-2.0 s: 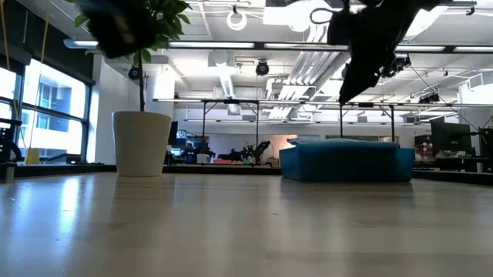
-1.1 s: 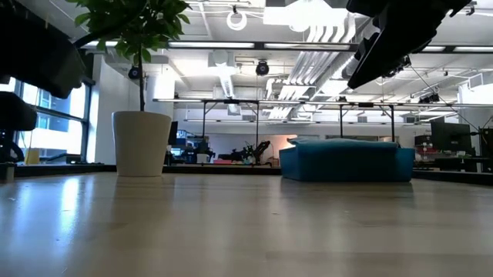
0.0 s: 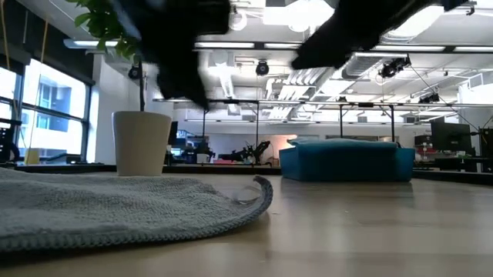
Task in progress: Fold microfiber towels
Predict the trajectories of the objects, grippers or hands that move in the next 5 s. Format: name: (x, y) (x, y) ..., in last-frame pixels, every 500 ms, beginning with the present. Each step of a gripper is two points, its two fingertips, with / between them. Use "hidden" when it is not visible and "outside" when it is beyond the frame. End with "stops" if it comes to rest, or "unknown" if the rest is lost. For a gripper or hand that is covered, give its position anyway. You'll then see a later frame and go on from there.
gray microfiber towel: (104, 208) (104, 208) (108, 208) (174, 192) (248, 190) (255, 189) (263, 190) (269, 191) (273, 191) (266, 189) (262, 186)
robot's left gripper: (221, 99)/(221, 95) outside outside (142, 185)/(141, 185) (212, 174)/(213, 175) (200, 116)/(198, 112) (173, 139)/(160, 130) (156, 199)/(140, 204) (143, 214)/(142, 214) (143, 149)/(143, 149) (139, 153)/(139, 153)
robot's right gripper: (298, 54)/(294, 66) (218, 98)/(214, 103) (206, 201)/(203, 191) (281, 214)/(273, 204) (359, 183)/(348, 173) (384, 172)/(365, 164) (429, 201)/(395, 188) (435, 201)/(401, 188) (420, 195)/(417, 194) (421, 195)/(420, 195) (464, 183)/(431, 179)

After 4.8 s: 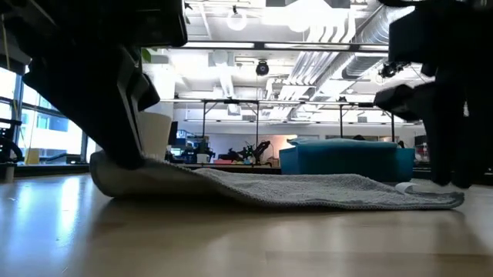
gray microfiber towel: (262, 186) (262, 186) (256, 185) (243, 142) (264, 123) (286, 104) (300, 90) (283, 99) (275, 88) (306, 131) (281, 123)
robot's left gripper: (139, 153)/(139, 153) (140, 152)/(140, 152) (130, 150)/(130, 150) (126, 53)/(125, 53) outside outside outside outside outside (201, 40)/(201, 40) outside
robot's right gripper: (450, 187)/(437, 184) (446, 208)/(404, 193) (434, 223)/(425, 220) (433, 145)/(432, 145) outside outside outside (372, 26)/(372, 26) (369, 41)/(369, 41) (459, 107)/(459, 107) outside

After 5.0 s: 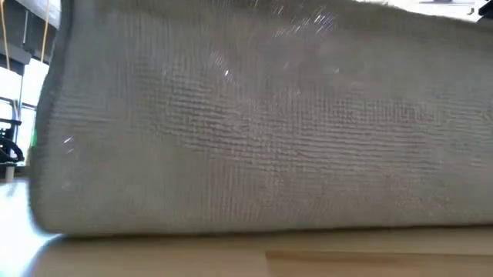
gray microfiber towel: (281, 123) (278, 157) (276, 191) (276, 192) (276, 192) (275, 193) (283, 197) (290, 200) (294, 200) (315, 198) (366, 184)
robot's left gripper: outside (148, 137)/(148, 137) (161, 160)/(160, 160) (157, 152)/(151, 158) (125, 155)/(111, 160) (145, 179)/(136, 187) (139, 194)/(131, 201) (153, 196)/(147, 202) (162, 195)/(156, 201) (181, 183)/(176, 189) (210, 137)/(207, 138)
robot's right gripper: outside (398, 135)/(398, 135) (360, 161)/(360, 161) (356, 160)/(347, 156) (391, 142)/(380, 143) (434, 172)/(428, 172) (423, 169)/(419, 169) (394, 161)/(399, 174) (384, 190)/(389, 200) (392, 199)/(392, 199) (426, 171)/(426, 171)

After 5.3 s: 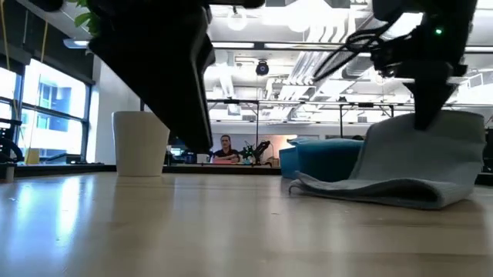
gray microfiber towel: (404, 169) (375, 169) (368, 163) (372, 173) (372, 183) (372, 183) (372, 183) (369, 181) (370, 175) (359, 154) (344, 130)
robot's left gripper: (205, 134)/(202, 135) (150, 130)/(136, 131) (117, 122)/(98, 126) (104, 118)/(84, 121) (88, 111)/(65, 113) (82, 110)/(57, 111) (100, 121)/(81, 123) (125, 128)/(111, 131) (124, 128)/(111, 130) (121, 129)/(106, 132) (145, 98)/(137, 99)
robot's right gripper: (421, 131)/(421, 131) (381, 136)/(381, 136) (366, 124)/(366, 124) (358, 150)/(361, 151) (372, 103)/(369, 102) (374, 146)/(374, 148) (369, 167)/(371, 177) (358, 196)/(358, 201) (353, 190)/(353, 190) (348, 129)/(348, 129) (329, 103)/(328, 103)

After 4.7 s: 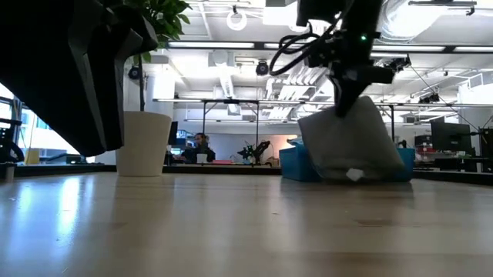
gray microfiber towel: (350, 142) (340, 122) (335, 123) (331, 136) stops
robot's left gripper: (118, 131)/(103, 134) (152, 87)/(146, 87) (172, 94)/(170, 95) (182, 53)/(182, 51) outside (110, 31)/(109, 23) (115, 58)/(114, 50) (122, 58)/(118, 50) (125, 76)/(120, 73) (131, 75)/(129, 73) (104, 27)/(102, 24)
robot's right gripper: (340, 117)/(340, 117) (331, 106)/(331, 106) (325, 114)/(325, 113) (342, 107)/(341, 107) (356, 92)/(355, 99) (370, 71)/(365, 80) (367, 85)/(362, 94) (383, 89)/(371, 99) (381, 90)/(370, 102) (382, 93)/(371, 105) (382, 94)/(372, 106)

